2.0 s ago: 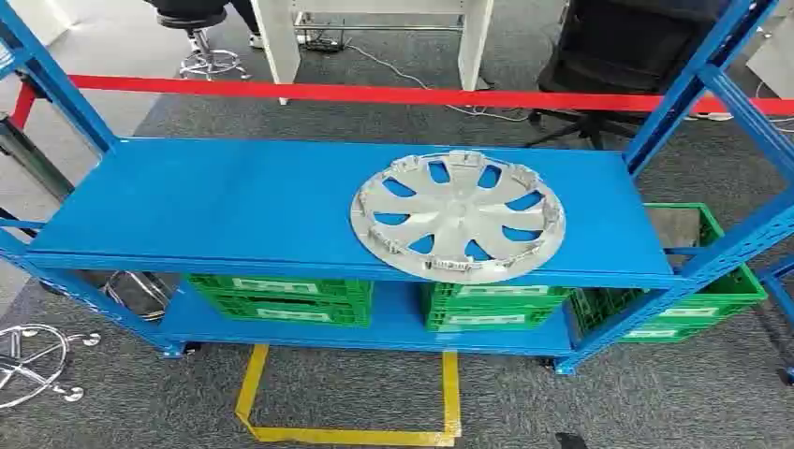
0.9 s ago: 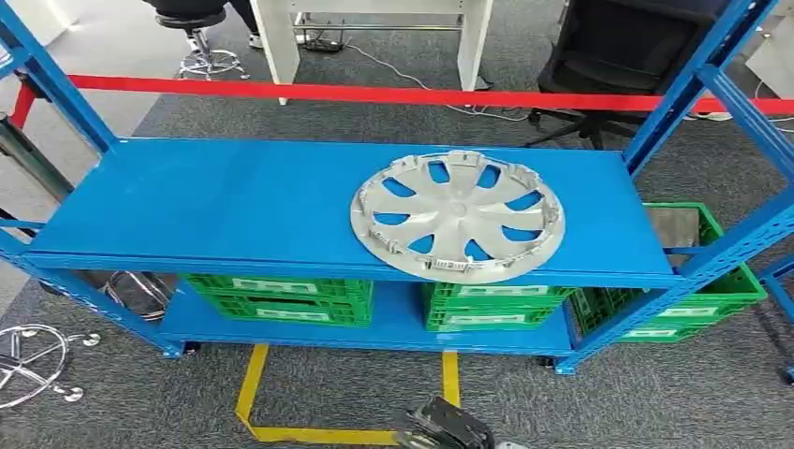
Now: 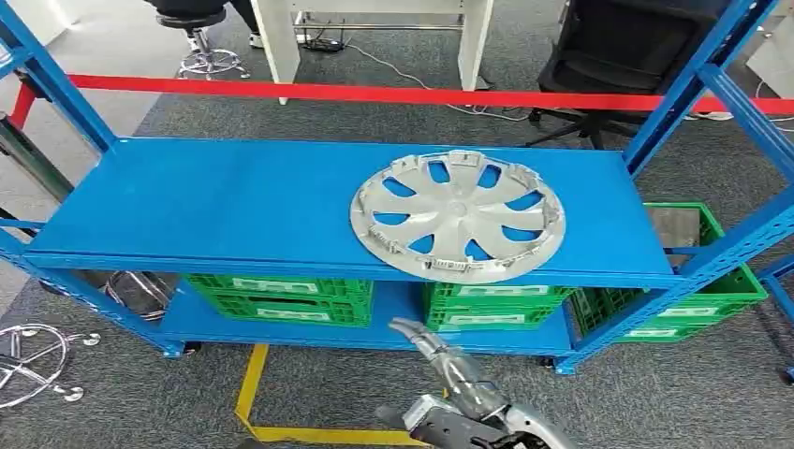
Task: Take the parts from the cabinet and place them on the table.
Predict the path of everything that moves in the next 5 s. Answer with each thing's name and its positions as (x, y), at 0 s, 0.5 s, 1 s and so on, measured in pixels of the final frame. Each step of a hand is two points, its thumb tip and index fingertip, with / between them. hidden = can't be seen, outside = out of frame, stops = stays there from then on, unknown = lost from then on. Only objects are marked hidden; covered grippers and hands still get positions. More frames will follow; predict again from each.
right robot hand: (378, 413)/(390, 324) (386, 391)/(396, 321) (381, 373)/(368, 325) (372, 343)/(358, 289) (372, 322)/(356, 264) (386, 314)/(366, 252) (403, 304)/(385, 241) (422, 293)/(411, 241) (434, 284)/(426, 245) (435, 278)/(423, 246) (435, 269)/(420, 240)

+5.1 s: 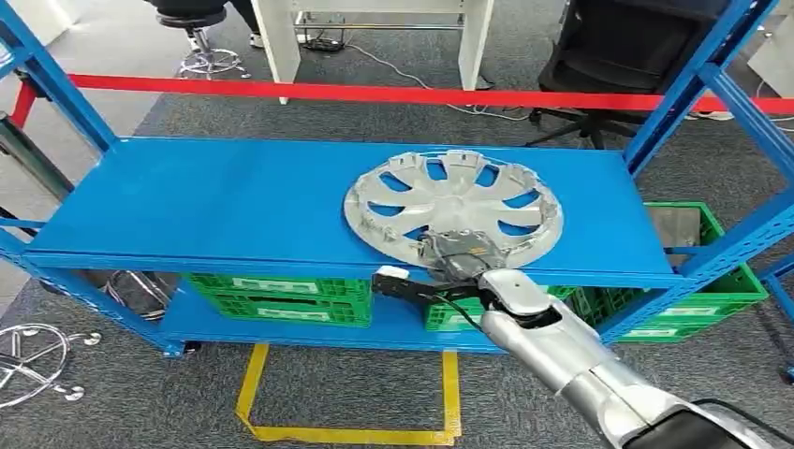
silver plastic hubcap: (453, 211) (437, 171) (439, 136) (431, 125) (423, 114) (440, 112) (441, 116) (469, 114) (559, 118) (648, 122) (679, 124)
right robot hand: (434, 267)/(419, 237) (432, 239)/(411, 198) (442, 228)/(413, 182) (442, 233)/(409, 187) (442, 237)/(406, 192) (452, 231)/(419, 184) (453, 232)/(418, 186) (471, 227)/(444, 179) (535, 228)/(526, 178) (599, 228)/(608, 177) (621, 231)/(634, 181)

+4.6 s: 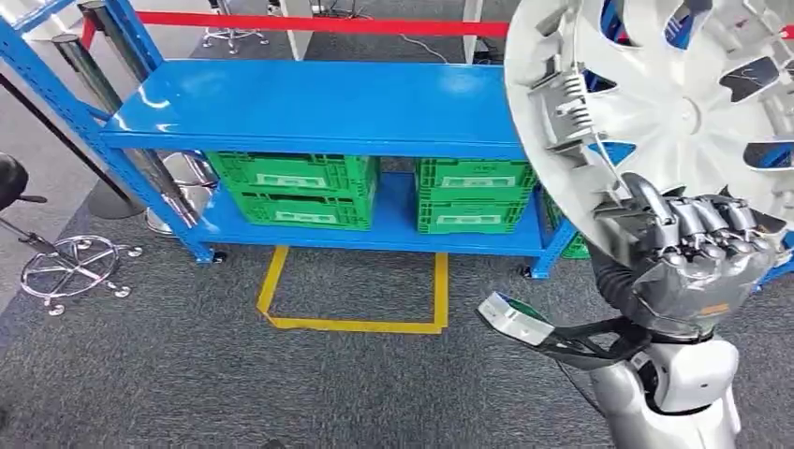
silver plastic hubcap: (666, 123) (682, 124) (698, 125) (713, 125) (725, 123) (716, 127) (717, 127) (721, 125) (711, 126) (693, 127) (680, 124)
right robot hand: (612, 228)/(624, 177) (624, 232)/(636, 182) (636, 235)/(649, 187) (646, 237)/(661, 190) (653, 232)/(672, 184) (647, 236)/(663, 188) (648, 236)/(665, 187) (646, 231)/(672, 183) (637, 228)/(670, 181) (627, 227)/(660, 181) (620, 225)/(651, 179)

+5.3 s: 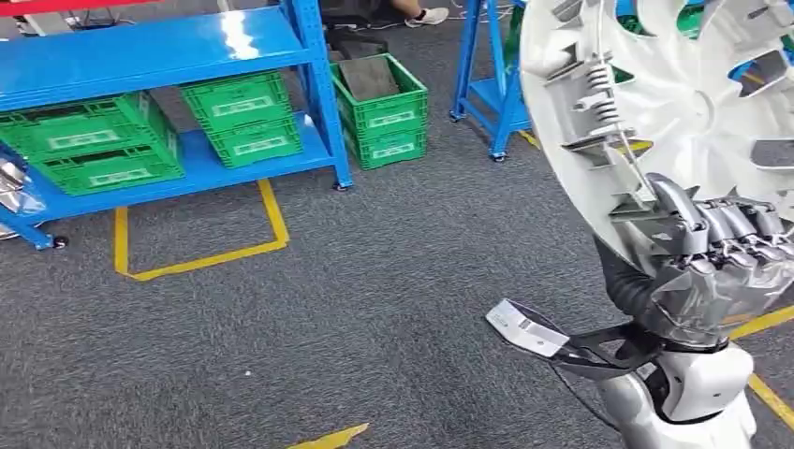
silver plastic hubcap: (677, 120) (633, 120) (624, 121) (621, 122) (617, 124) (610, 125) (608, 125) (597, 132) (597, 138) (605, 141) (612, 145)
right robot hand: (617, 222)/(649, 176) (583, 223)/(604, 179) (579, 227)/(592, 181) (575, 227)/(584, 181) (573, 227)/(580, 181) (569, 228)/(576, 182) (567, 228)/(573, 182) (563, 234)/(563, 188) (566, 237)/(559, 192) (572, 240)/(559, 196) (578, 243)/(561, 199)

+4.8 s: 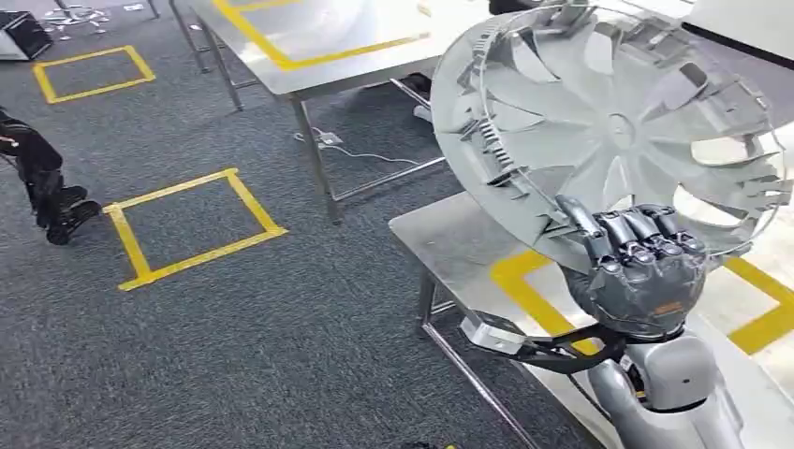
silver plastic hubcap: (609, 144) (617, 148) (625, 152) (630, 153) (625, 156) (625, 162) (628, 168) (630, 175) (619, 197) (616, 204) (585, 225)
white plastic mirror cover: hidden hidden (543, 293) (485, 285) (436, 273) (394, 269) (352, 268) (310, 267) (316, 265) stops
right robot hand: (576, 242)/(558, 198) (581, 245)/(565, 200) (587, 248)/(572, 202) (591, 248)/(578, 202) (587, 249)/(570, 204) (588, 251)/(572, 206) (592, 252)/(578, 207) (595, 254)/(583, 208) (582, 261)/(573, 220) (577, 265)/(569, 224) (550, 278)/(533, 240)

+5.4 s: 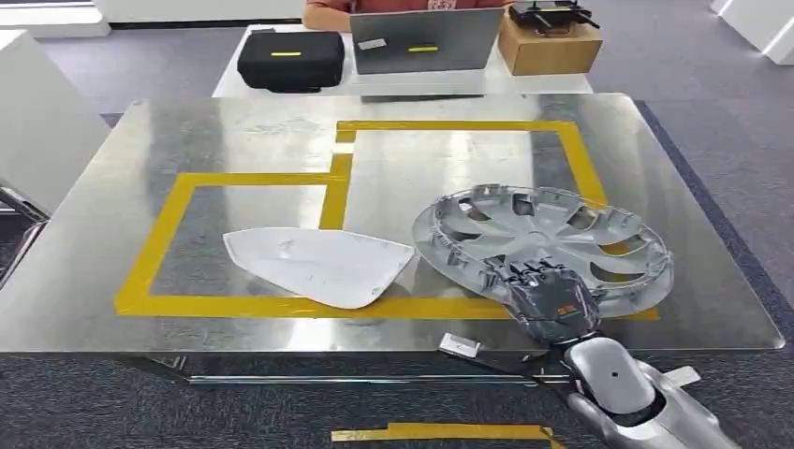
silver plastic hubcap: (543, 251) (542, 242) (534, 233) (515, 245) (507, 253) (507, 254) (507, 254) (504, 251) (498, 246) (492, 240) (479, 222)
white plastic mirror cover: (319, 264) (319, 264) (319, 264) (321, 260) (320, 243) (305, 235) (299, 239) (300, 237) (297, 231) (295, 224) (284, 207)
right robot hand: (515, 294)/(486, 260) (514, 288)/(484, 257) (509, 292)/(478, 261) (488, 306)/(460, 267) (460, 318)/(452, 264) (446, 327)/(455, 249) (474, 325)/(535, 236) (491, 318)/(584, 229) (488, 312)/(578, 223) (486, 305)/(573, 217) (489, 304)/(566, 210)

